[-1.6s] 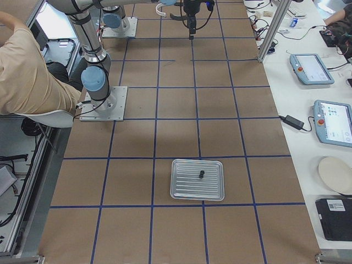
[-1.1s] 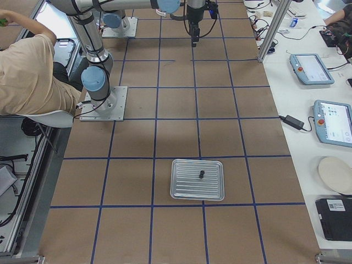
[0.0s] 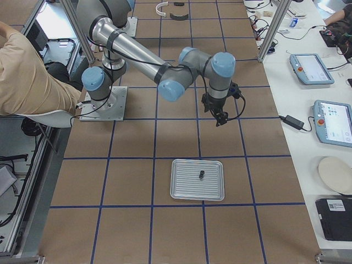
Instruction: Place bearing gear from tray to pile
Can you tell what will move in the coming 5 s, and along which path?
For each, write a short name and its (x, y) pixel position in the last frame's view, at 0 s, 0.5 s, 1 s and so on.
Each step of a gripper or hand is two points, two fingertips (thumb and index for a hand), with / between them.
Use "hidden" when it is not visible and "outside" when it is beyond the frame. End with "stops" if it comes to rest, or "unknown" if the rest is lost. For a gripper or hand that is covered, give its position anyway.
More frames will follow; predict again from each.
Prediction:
small black bearing gear: (202, 173) (202, 173) (202, 173) (202, 173) (202, 173) (202, 173) (202, 173) (202, 173) (205, 168) (210, 145) (211, 98)
person's right hand: outside outside (14, 26)/(13, 20) (33, 30)/(34, 26) (40, 31)/(42, 27) (44, 30)/(46, 26) (44, 24)/(46, 21) (44, 19)/(46, 16) (44, 15)/(47, 12) (41, 15)/(44, 11) (30, 17)/(32, 14)
robot's right gripper: (207, 113)/(218, 126) (200, 147)/(214, 158) (198, 161)/(214, 169) (198, 165)/(214, 172) (197, 167)/(211, 174) (195, 169)/(209, 176) (198, 171)/(205, 175) (201, 172)/(205, 175) (202, 170)/(206, 173) (210, 147)/(213, 150) (212, 97)/(214, 100)

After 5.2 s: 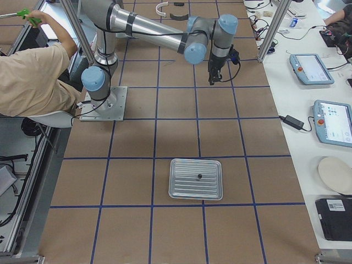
small black bearing gear: (211, 84) (200, 62) (192, 48) (188, 50) hidden hidden hidden (188, 51) (188, 51) (190, 44) (193, 36)
person's right hand: (26, 18)/(28, 14) (11, 26)/(11, 22) (2, 32)/(0, 28) (2, 33)/(0, 28) (2, 33)/(0, 29) (2, 33)/(0, 29) (2, 33)/(0, 28) (1, 33)/(0, 28) outside outside outside
robot's left gripper: outside outside outside outside outside (192, 3)/(194, 10) (193, 32)/(195, 40) (187, 43)/(188, 50) (187, 45)/(188, 52) (189, 48)/(189, 52) (191, 47)/(191, 49)
robot's right gripper: (210, 81)/(211, 84) (199, 52)/(199, 54) (191, 45)/(191, 47) (187, 44)/(187, 47) (192, 44)/(192, 53) (201, 57)/(202, 68) (206, 95)/(206, 108) (203, 135)/(203, 150) (201, 160)/(201, 176) (204, 167)/(205, 182) (201, 169)/(204, 181)

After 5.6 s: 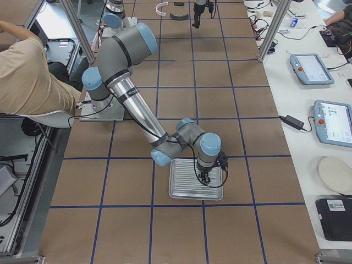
small black bearing gear: (196, 27) (192, 15) hidden hidden hidden hidden hidden hidden hidden hidden hidden
small black bearing gear: (200, 176) (200, 176) (201, 168) (203, 154) (204, 141) (198, 108) (192, 74) (189, 63) (187, 59) (185, 55) (185, 55)
person's right hand: outside (5, 30)/(3, 25) (8, 31)/(7, 27) (13, 32)/(13, 29) (17, 34)/(19, 31) (37, 39)/(40, 37) (58, 45)/(62, 43) (61, 48)/(67, 46) (60, 51)/(66, 49) (58, 54)/(65, 52) (59, 55)/(66, 53)
robot's left gripper: (195, 28)/(195, 30) (191, 13)/(191, 15) (186, 7)/(186, 8) (185, 8)/(185, 10) (186, 5)/(187, 11) (192, 10)/(193, 17) (193, 19)/(195, 26) (193, 20)/(196, 27) (193, 21)/(195, 28) (192, 22)/(194, 29) (195, 26)/(196, 33)
robot's right gripper: (201, 169)/(203, 182) (200, 172)/(202, 182) (200, 174)/(202, 180) (202, 172)/(202, 176) (204, 142)/(205, 146) (197, 90)/(198, 93) (190, 67)/(191, 69) (187, 59)/(187, 61) (185, 54)/(185, 56) (187, 50)/(187, 55) (194, 50)/(196, 59)

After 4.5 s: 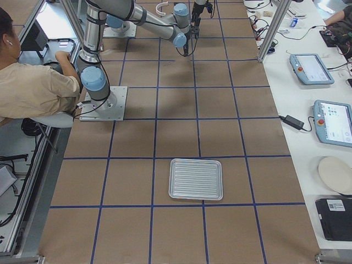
person's right hand: (58, 54)/(65, 52) (59, 55)/(65, 53) (60, 58)/(67, 56) (69, 73)/(76, 71) (68, 71)/(76, 70) (68, 69)/(76, 68) (68, 69)/(77, 67) (70, 70)/(80, 68) stops
robot's left gripper: (192, 22)/(194, 29) (194, 26)/(196, 33) (193, 40)/(194, 48) (189, 50)/(190, 58) (185, 51)/(186, 59) (186, 51)/(187, 59) (186, 55)/(186, 57) (191, 46)/(192, 49) (193, 25)/(193, 28) (189, 13)/(189, 15) (185, 8)/(185, 10)
robot's right gripper: (186, 50)/(186, 55) (194, 50)/(195, 59) (201, 44)/(203, 55) (198, 32)/(200, 42) (195, 36)/(199, 47) stops

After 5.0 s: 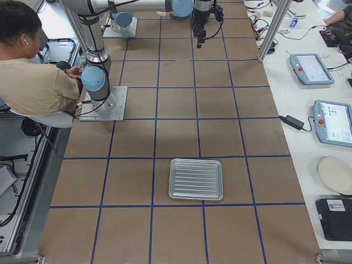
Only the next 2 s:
robot's left gripper: (185, 8)/(185, 10) (180, 6)/(180, 8) (181, 6)/(181, 8) (183, 3)/(182, 9) outside/(188, 1)

